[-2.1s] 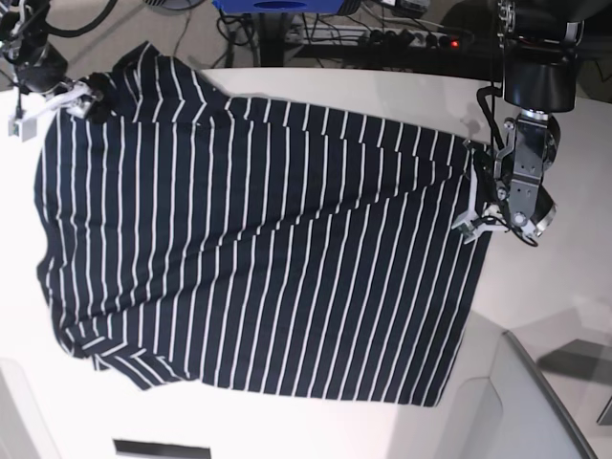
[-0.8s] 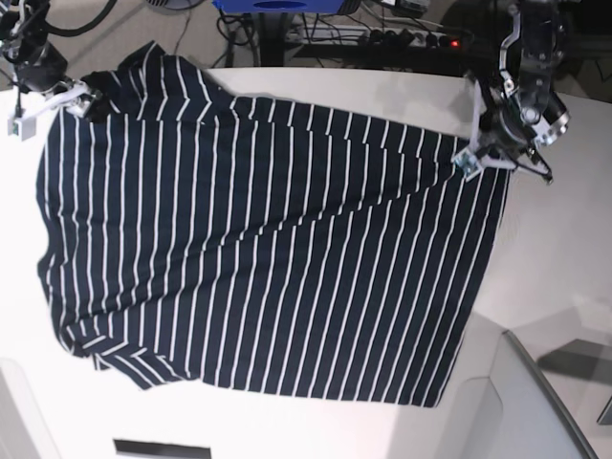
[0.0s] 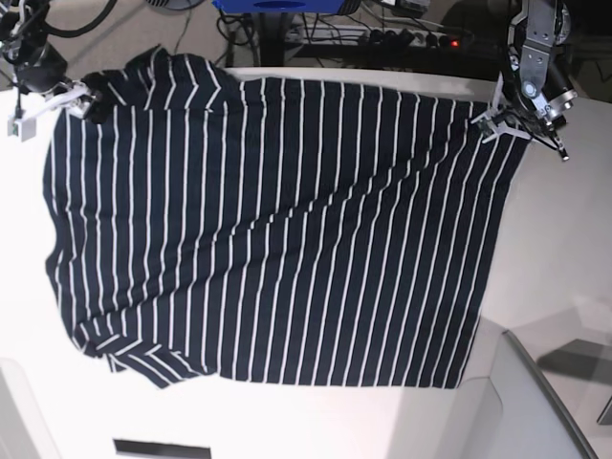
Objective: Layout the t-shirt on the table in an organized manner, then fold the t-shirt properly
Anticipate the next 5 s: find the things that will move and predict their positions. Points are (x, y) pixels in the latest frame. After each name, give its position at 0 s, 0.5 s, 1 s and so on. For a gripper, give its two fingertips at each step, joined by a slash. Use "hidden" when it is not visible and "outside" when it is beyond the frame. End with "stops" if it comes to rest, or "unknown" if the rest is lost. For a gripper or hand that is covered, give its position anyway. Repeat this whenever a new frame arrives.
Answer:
robot's left gripper: (531, 119)/(521, 102) (534, 136)/(508, 111) (548, 96)/(521, 92) (528, 97)/(498, 94) (568, 101)/(530, 104) (526, 123)/(490, 125) (493, 130)/(458, 131) (472, 120)/(471, 120) (473, 120)/(471, 120) (476, 119)/(475, 119) (489, 120)/(487, 120)
robot's right gripper: (105, 126)/(71, 110) (104, 124)/(70, 109) (111, 128)/(75, 117) (110, 131)/(74, 120) (110, 131)/(74, 120) (109, 130)/(73, 119) (104, 132)/(69, 119) (83, 122)/(57, 105) (111, 113)/(81, 101) (104, 108)/(103, 108) (65, 127)/(63, 127)

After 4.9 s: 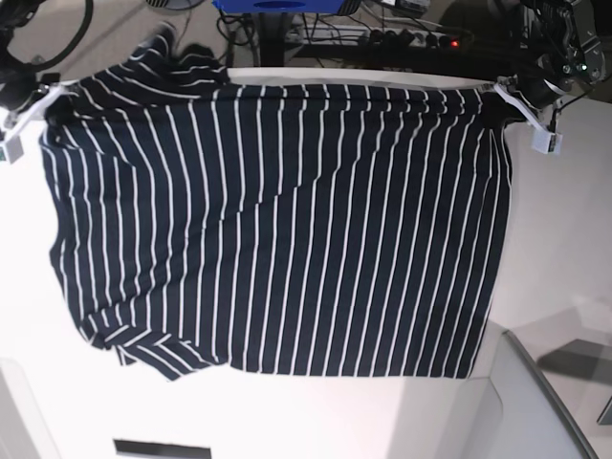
navy striped t-shirt: (272, 220) (268, 218) (268, 223) (261, 247) (269, 221) (262, 235) (260, 284) (235, 352) (248, 324) (250, 309) (254, 292)
robot's left gripper: (490, 121)/(488, 121) (490, 120)/(488, 120) (500, 138)/(498, 138) (487, 170)/(485, 170) (477, 129)/(476, 129) (444, 178)/(442, 177) (424, 254)/(422, 254) (441, 348)/(439, 348) (436, 235)/(434, 235) (456, 217)/(455, 217) (458, 210)/(456, 209)
robot's right gripper: (69, 127)/(68, 127) (59, 124)/(58, 124) (57, 133)/(55, 133) (26, 196)/(24, 196) (73, 118)/(72, 118) (95, 171)/(94, 170) (99, 254)/(97, 253) (50, 307)/(49, 306) (74, 248)/(72, 247) (62, 233)/(61, 232) (56, 220)/(55, 220)

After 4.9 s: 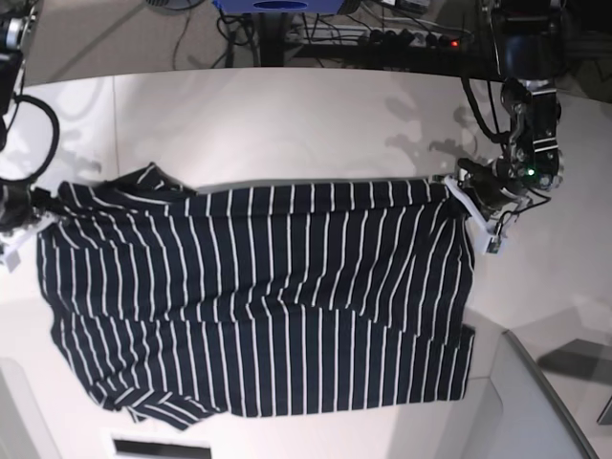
navy striped t-shirt: (251, 296) (264, 278) (271, 275) (273, 273) (274, 273) (274, 273) (274, 273) (272, 270) (268, 261) stops
robot's left gripper: (455, 211)/(453, 211) (470, 176)/(468, 176) (478, 178)/(477, 177) (482, 174)/(480, 173) (481, 175)/(479, 175) (481, 175)/(479, 174) (480, 175)/(478, 175) (480, 175)/(479, 174) (478, 169)/(476, 169) stops
robot's right gripper: (61, 221)/(60, 220) (59, 181)/(58, 180) (68, 209)/(53, 203) (89, 177)/(55, 167) (113, 175)/(81, 161) (118, 182)/(88, 168) (115, 169)/(111, 167) (110, 140)/(109, 140) (103, 92)/(103, 92) (106, 91)/(87, 83) (103, 104)/(79, 94)

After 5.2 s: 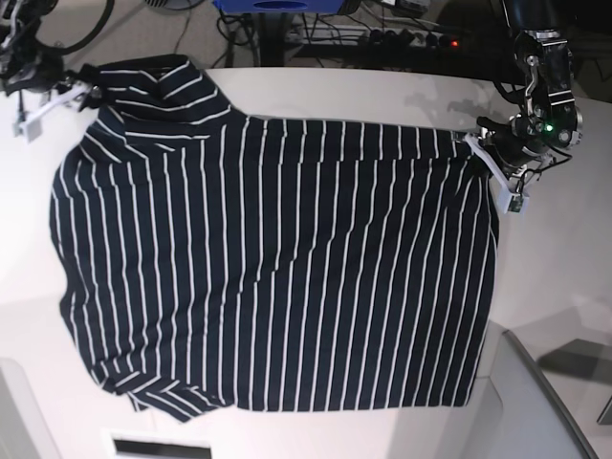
navy striped t-shirt: (268, 258) (268, 259) (269, 259) (273, 254) (276, 250) (276, 250) (276, 250) (276, 250) (276, 248) (274, 241) (273, 242)
robot's left gripper: (479, 169)/(477, 169) (479, 169)/(477, 169) (481, 167)/(479, 167) (491, 158)/(485, 157) (538, 137)/(499, 137) (541, 89)/(512, 102) (531, 106)/(504, 121) (521, 120)/(494, 133) (495, 123)/(494, 123) (508, 125)/(507, 126) (502, 126)/(501, 126)
robot's right gripper: (107, 108)/(83, 98) (144, 99)/(119, 92) (142, 83)/(141, 83) (142, 83)/(141, 82) (143, 74)/(142, 74) (142, 73)/(141, 73) (142, 73)/(141, 73) (141, 73)/(140, 73) (130, 81)/(129, 81) (109, 67)/(108, 67) (87, 89)/(86, 89)

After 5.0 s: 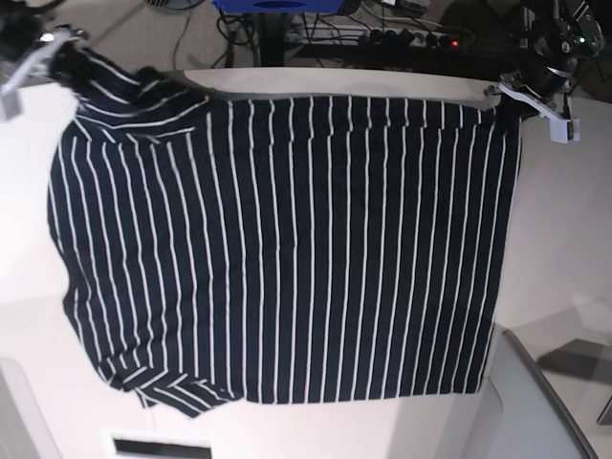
navy striped t-shirt: (273, 242) (269, 236) (269, 243) (269, 250) (272, 266) (271, 276) (272, 281) (272, 284) (272, 288) stops
robot's left gripper: (504, 127)/(502, 128) (506, 132)/(505, 133) (510, 131)/(509, 131) (515, 168)/(513, 168) (490, 203)/(489, 203) (495, 225)/(494, 225) (490, 237)/(489, 237) (489, 240)/(488, 240) (495, 259)/(494, 260) (479, 255)/(477, 255) (491, 256)/(489, 256)
robot's right gripper: (78, 85)/(77, 85) (100, 82)/(99, 83) (94, 81)/(93, 81) (75, 152)/(74, 152) (93, 210)/(92, 210) (112, 264)/(111, 264) (109, 283)/(108, 283) (107, 310)/(106, 310) (107, 328)/(106, 328) (131, 330)/(130, 330) (151, 336)/(149, 336)

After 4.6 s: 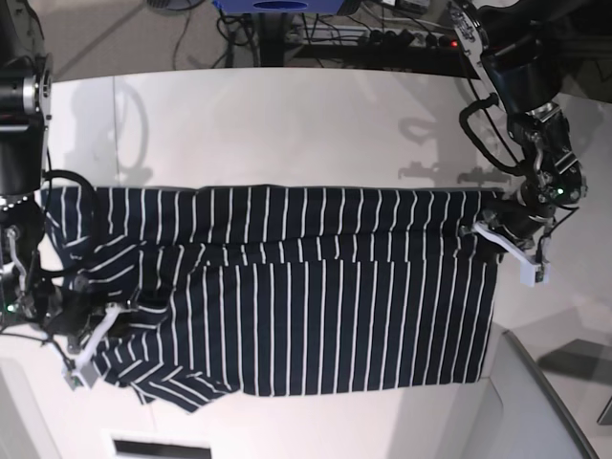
robot's left gripper: (482, 255)/(480, 255) (490, 256)/(489, 256) (492, 266)/(491, 266) (560, 259)/(515, 274) (537, 155)/(501, 172) (528, 154)/(493, 172) (528, 154)/(494, 172) (516, 171)/(480, 187) (511, 179)/(486, 207) (508, 192)/(484, 222) (473, 207)/(473, 208)
robot's right gripper: (131, 332)/(130, 333) (150, 333)/(149, 333) (154, 344)/(147, 344) (100, 325)/(59, 319) (100, 187)/(75, 162) (70, 222)/(63, 191) (73, 232)/(68, 210) (78, 217)/(77, 216) stops

